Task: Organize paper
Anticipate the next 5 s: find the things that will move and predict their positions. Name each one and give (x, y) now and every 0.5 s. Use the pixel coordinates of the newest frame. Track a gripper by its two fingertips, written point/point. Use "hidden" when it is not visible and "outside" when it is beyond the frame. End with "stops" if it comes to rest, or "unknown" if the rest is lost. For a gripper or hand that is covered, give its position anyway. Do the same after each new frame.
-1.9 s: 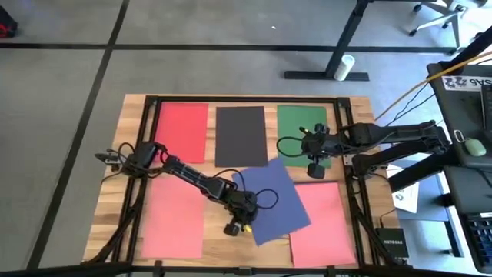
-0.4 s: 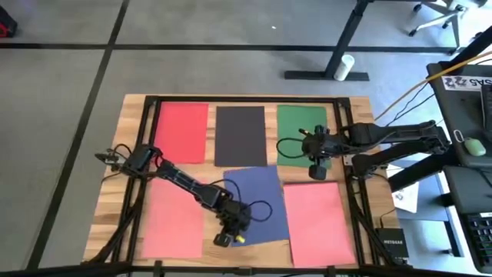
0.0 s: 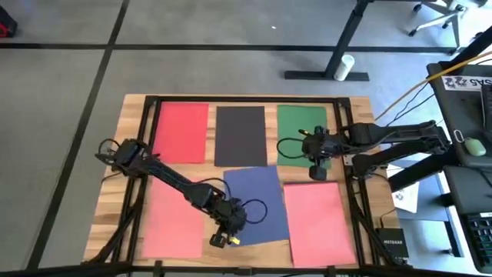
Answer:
blue paper sheet: (255, 205) (255, 205) (254, 205) (248, 207) (245, 209) (245, 210) (244, 213) stops
left gripper: (238, 242)/(234, 239) (249, 232)/(245, 229) (242, 239)/(238, 236) (234, 244)/(230, 241) (244, 220)/(240, 218) (254, 202)/(250, 201) (257, 202)/(253, 200) (259, 202)/(255, 200) (268, 192)/(264, 192) (278, 178)/(274, 182) (281, 170)/(278, 178)

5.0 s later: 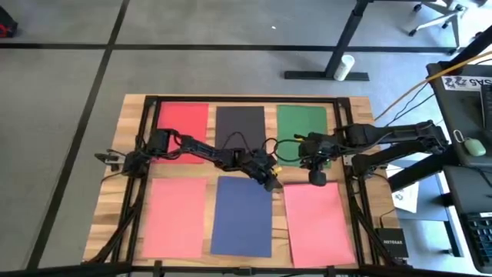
pink paper sheet: (317, 224) (317, 224) (318, 224) (319, 224) (309, 222) (285, 214) (260, 207) (241, 214) (234, 219) stops
left gripper: (281, 170)/(278, 178) (284, 174)/(281, 181) (290, 180)/(287, 184) (293, 183)/(290, 185) (281, 187)/(278, 181) (252, 196)/(249, 173) (223, 204)/(220, 164) (203, 214)/(203, 170) (199, 226)/(196, 181) (201, 215)/(196, 192) (200, 187)/(196, 191)

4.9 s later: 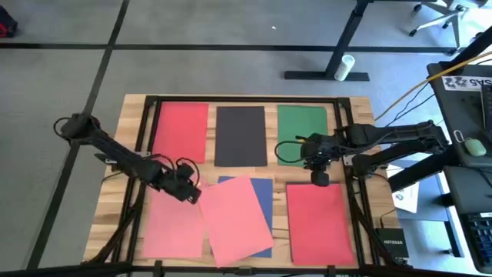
pink paper sheet: (234, 219) (234, 219) (234, 219) (234, 219) (234, 219) (225, 217) (216, 215) (193, 212) (171, 217) stops
left gripper: (199, 189)/(194, 192) (204, 179)/(200, 187) (204, 176)/(201, 185) (204, 176)/(201, 185) (205, 178)/(201, 185) (201, 180)/(197, 186) (198, 183)/(193, 187) (172, 192)/(176, 190) (151, 200)/(160, 195) (160, 204)/(169, 198) (165, 199)/(172, 193)

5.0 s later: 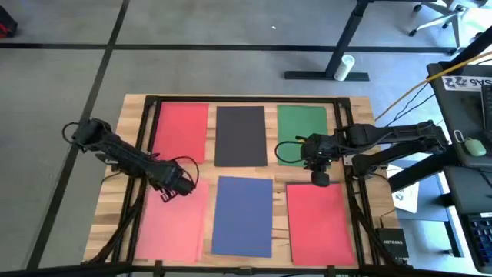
pink paper sheet: (171, 219) (172, 219) (174, 221) (176, 222) (173, 219) (178, 220) (180, 219) (180, 215) (178, 208) (177, 203) (177, 203)
left gripper: (165, 199)/(172, 193) (169, 196)/(175, 192) (174, 194)/(178, 190) (178, 192)/(181, 189) (176, 189)/(180, 186) (183, 187)/(188, 181) (183, 185)/(186, 178) (181, 183)/(184, 176) (177, 181)/(179, 175) (175, 183)/(178, 177) (177, 188)/(180, 182)

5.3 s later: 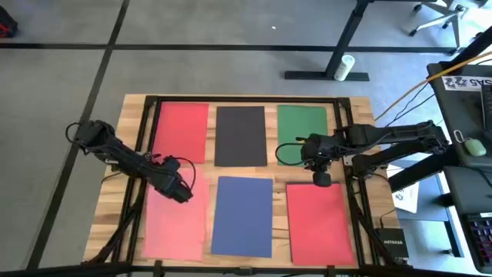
pink paper sheet: (177, 203) (176, 204) (177, 207) (178, 210) (178, 210) (178, 210) (178, 210) (178, 211) (178, 211) (177, 213) (175, 215)
left gripper: (178, 190)/(181, 184) (175, 194)/(178, 186) (174, 196)/(178, 189) (173, 197)/(177, 191) (181, 206)/(185, 200) (199, 225)/(203, 220) (209, 234)/(213, 229) (213, 233)/(216, 229) (217, 232)/(219, 229) stops

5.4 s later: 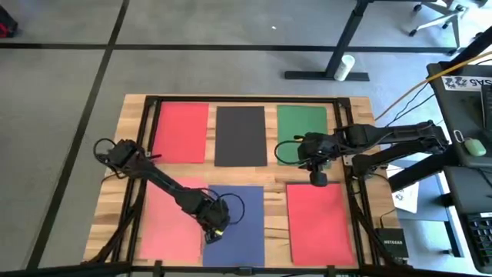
blue paper sheet: (234, 225) (237, 213) (240, 203) stops
left gripper: (218, 235)/(221, 232) (217, 221)/(221, 217) (213, 208)/(218, 203) (205, 198)/(209, 194) (202, 197)/(207, 192) (204, 198)/(208, 194) (205, 200)/(210, 196) (207, 202)/(212, 197) (208, 202)/(212, 197) (210, 202)/(215, 198) (216, 204)/(221, 200)

